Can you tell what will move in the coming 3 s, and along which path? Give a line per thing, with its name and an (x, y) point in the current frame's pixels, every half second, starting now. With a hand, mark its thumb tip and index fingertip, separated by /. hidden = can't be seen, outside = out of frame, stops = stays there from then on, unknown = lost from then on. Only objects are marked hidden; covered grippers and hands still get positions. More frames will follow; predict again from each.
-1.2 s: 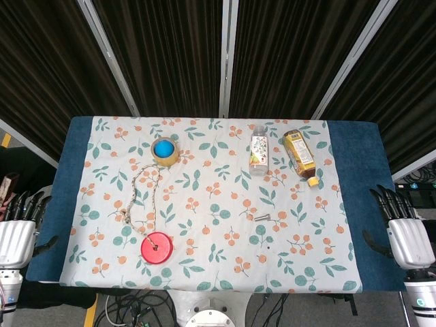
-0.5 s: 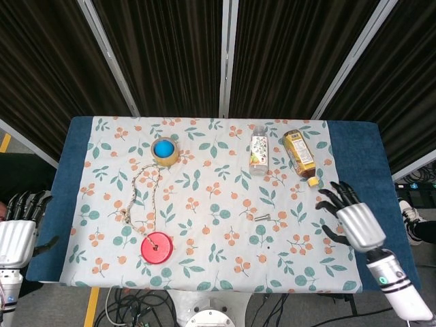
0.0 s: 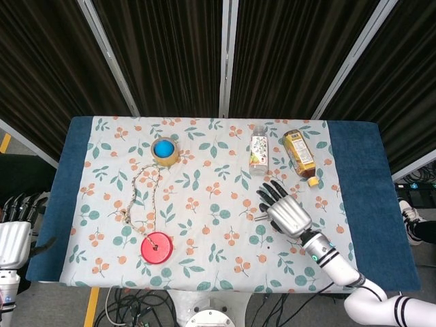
small metal bolt: (262, 218) hidden hidden hidden (268, 212) (275, 211) (276, 211)
right robot hand: (271, 222)/(261, 209) (261, 221)/(251, 210) (256, 219)/(247, 211) (258, 218)/(251, 211) (267, 214)/(264, 211) (277, 212)/(275, 208) (289, 207)/(284, 196)

